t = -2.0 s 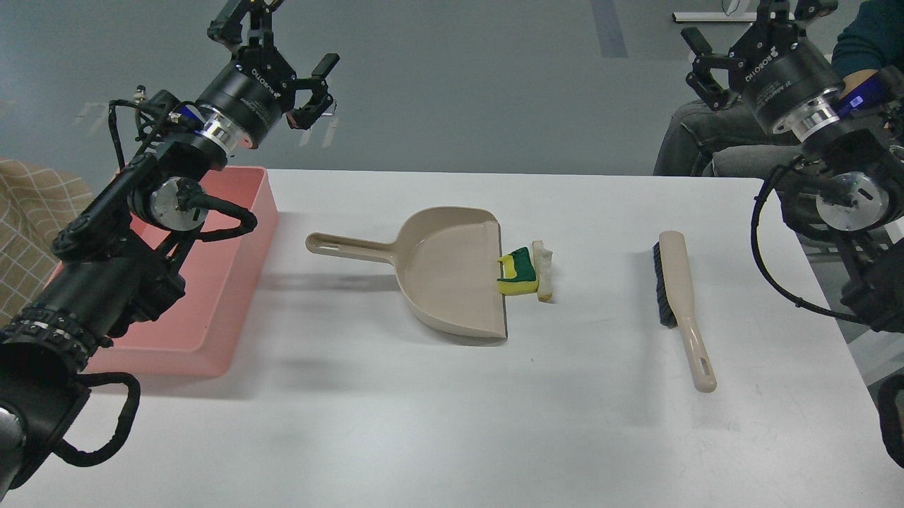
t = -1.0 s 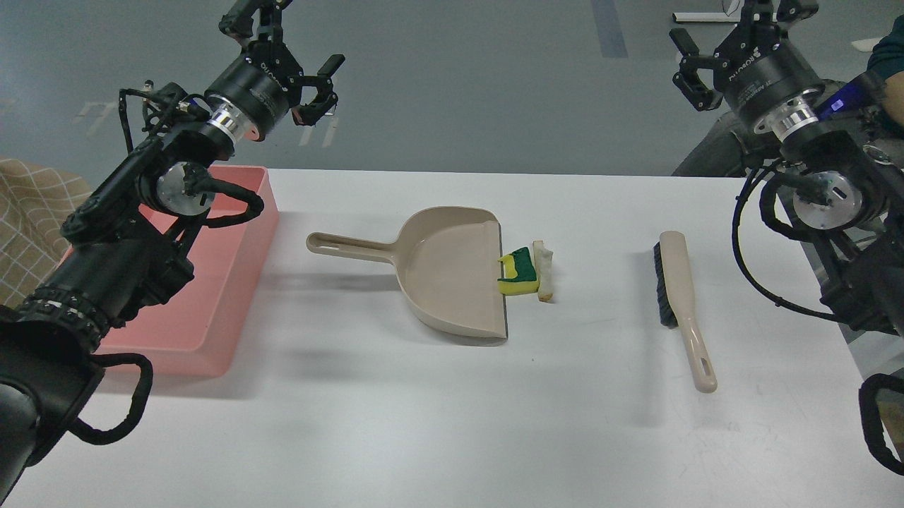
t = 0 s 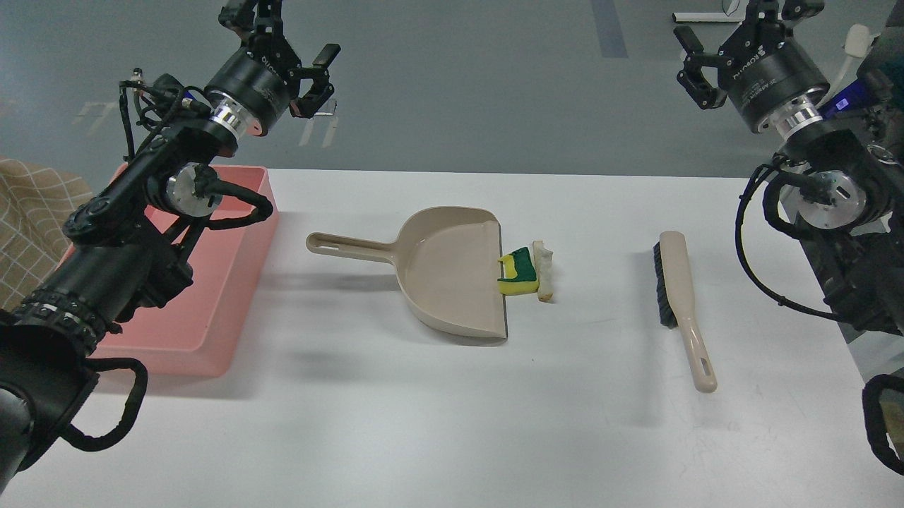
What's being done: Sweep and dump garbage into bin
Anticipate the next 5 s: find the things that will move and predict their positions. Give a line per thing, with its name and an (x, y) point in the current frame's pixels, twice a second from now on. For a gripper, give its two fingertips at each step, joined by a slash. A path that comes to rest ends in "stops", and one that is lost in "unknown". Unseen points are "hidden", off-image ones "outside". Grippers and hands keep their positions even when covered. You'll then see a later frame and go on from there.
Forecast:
robot's left gripper: outside/(334, 43) outside/(358, 33) outside/(358, 41) (349, 63)/(353, 113) (337, 183)/(319, 213) (317, 237)/(302, 271) (317, 242)/(303, 277) (344, 224)/(329, 259) (351, 217)/(337, 248) (350, 230)/(350, 230) (352, 228)/(352, 228)
robot's right gripper: outside/(683, 24) outside/(679, 16) outside/(682, 11) outside/(690, 11) outside/(692, 17) outside/(692, 19) outside/(690, 18) outside/(690, 19) outside/(689, 20) outside/(689, 21) outside/(707, 61)

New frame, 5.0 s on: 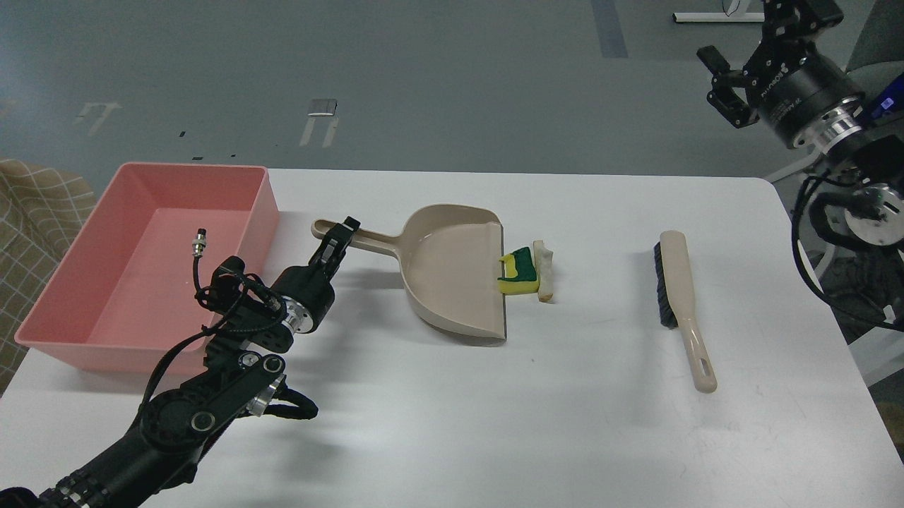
beige hand brush: (681, 301) (681, 301) (681, 301) (681, 301) (681, 301) (679, 301) (671, 301) (656, 302) (657, 295) (618, 277) (551, 283)
white bread piece: (544, 271) (544, 271) (544, 271) (544, 271) (544, 271) (544, 271) (544, 271) (544, 271) (544, 271) (536, 273) (525, 276)
robot's left gripper: (352, 228)/(352, 228) (353, 228)/(353, 228) (354, 227)/(354, 227) (354, 222)/(354, 222) stops
robot's right gripper: outside/(707, 56) (760, 191)/(788, 225) (737, 310)/(773, 334) (700, 344)/(725, 356) (701, 359)/(723, 370) (693, 351)/(713, 362) (672, 353)/(692, 363) (671, 361)/(671, 361) (676, 347)/(676, 347) (647, 338)/(647, 338) (565, 344)/(565, 344)

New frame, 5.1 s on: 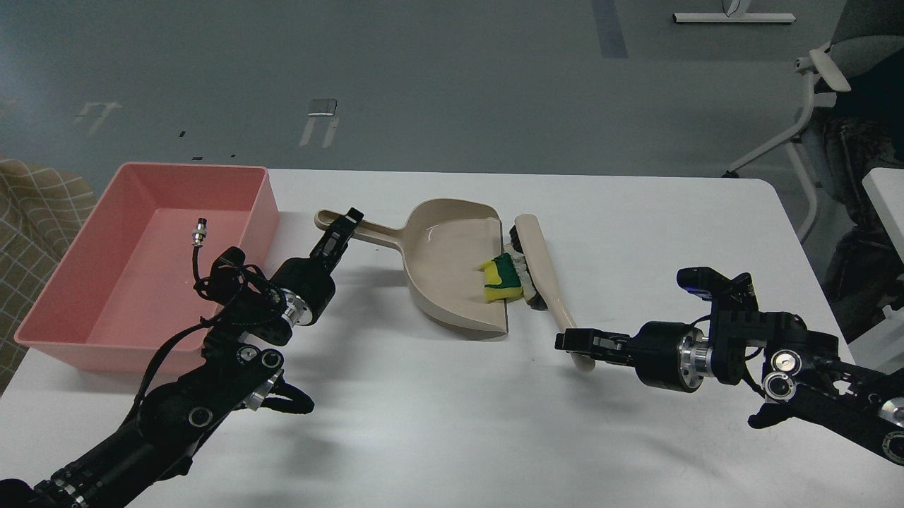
beige dustpan: (441, 258) (440, 248) (426, 181) (324, 102) (121, 143) (63, 191) (21, 137) (244, 112) (425, 125) (454, 255) (439, 275)
beige hand brush: (544, 284) (525, 250) (659, 183) (708, 253) (696, 255) (686, 255) (684, 250) (685, 251) (686, 253) stops
yellow and green sponge: (501, 278) (445, 269) (439, 199) (331, 124) (118, 172) (88, 240) (188, 301) stops
white bread piece: (524, 277) (476, 269) (477, 186) (372, 106) (160, 161) (132, 232) (223, 277) (225, 278) (225, 278) hidden (225, 278)
robot's left gripper: (355, 218)/(355, 218) (357, 224)/(357, 224) (327, 176)/(327, 176) (188, 105)/(188, 105) outside outside outside outside (332, 87)/(332, 87) (364, 204)/(364, 204) (355, 224)/(348, 239)
robot's right gripper: (561, 345)/(561, 345) (528, 320)/(528, 320) (687, 229)/(687, 229) (718, 313)/(718, 313) (701, 313)/(701, 313) (694, 310)/(694, 310) (691, 307)/(691, 307) (692, 308)/(692, 308) (695, 309)/(695, 309) (694, 313)/(694, 313) (690, 314)/(690, 314)

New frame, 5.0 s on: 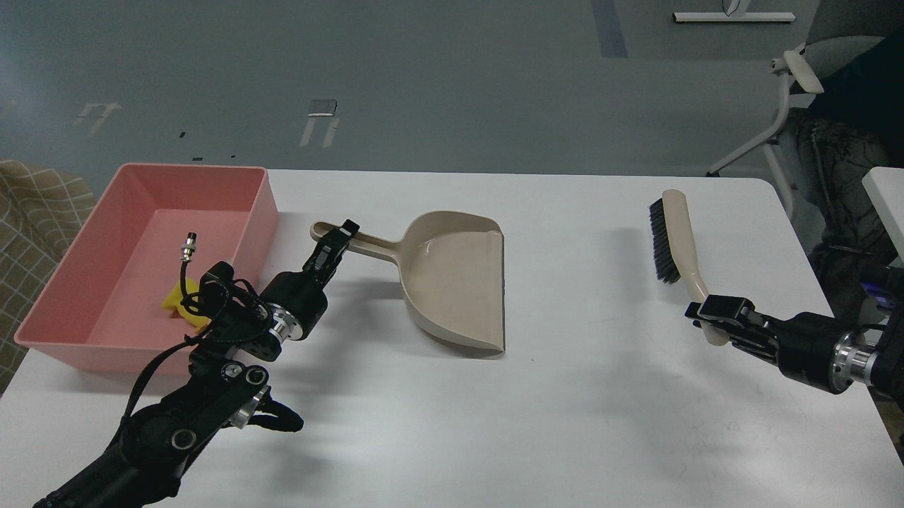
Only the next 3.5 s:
beige hand brush: (682, 258) (675, 260) (660, 262) (659, 278) (663, 290) stops
robot's left gripper: (355, 224)/(348, 237) (361, 246)/(343, 277) (344, 263)/(325, 293) (347, 236)/(334, 267) (341, 222)/(329, 253) (328, 183)/(325, 220) outside/(305, 30) (328, 42)/(358, 98)
robot's right gripper: (690, 314)/(690, 314) (687, 316)/(687, 316) (673, 319)/(673, 319) (672, 333)/(683, 344) (671, 325)/(702, 354) (749, 241)/(776, 273) outside/(750, 45) outside/(649, 29)

